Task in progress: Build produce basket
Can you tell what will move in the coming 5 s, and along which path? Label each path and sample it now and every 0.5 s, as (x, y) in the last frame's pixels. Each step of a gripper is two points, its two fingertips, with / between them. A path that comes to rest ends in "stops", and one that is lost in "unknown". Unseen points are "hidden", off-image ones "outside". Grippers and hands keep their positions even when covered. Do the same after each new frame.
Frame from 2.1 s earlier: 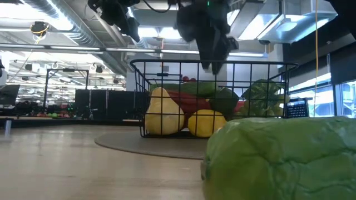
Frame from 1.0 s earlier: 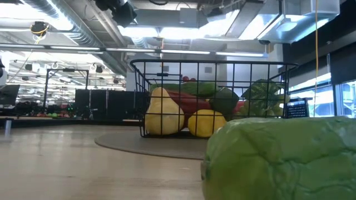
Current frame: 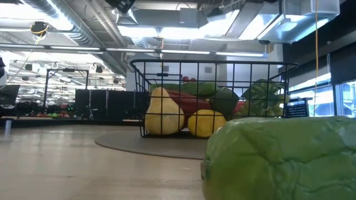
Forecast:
light green ridged gourd: (311, 167) (314, 167) (316, 167) (288, 160) (273, 151) (261, 130) (214, 69) (183, 36) (178, 53) (179, 74) (181, 83)
robot's right gripper: outside outside/(327, 76) outside/(339, 142) outside/(307, 149) (312, 147)/(277, 147) (302, 152)/(282, 149) (228, 85)/(225, 96) (193, 31)/(198, 39) (182, 60)/(187, 62) (177, 72)/(185, 76) (174, 70)/(185, 76)

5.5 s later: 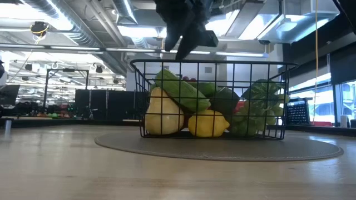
robot's left gripper: outside outside outside outside outside outside outside (76, 3)/(76, 3) (95, 29)/(95, 29) (96, 58)/(96, 58) (95, 56)/(95, 56)
robot's right gripper: (169, 51)/(178, 60) (176, 35)/(176, 36) (202, 11)/(202, 11) outside outside outside outside (296, 3)/(296, 3) (289, 24)/(289, 24) (283, 47)/(283, 47) (287, 45)/(287, 45)

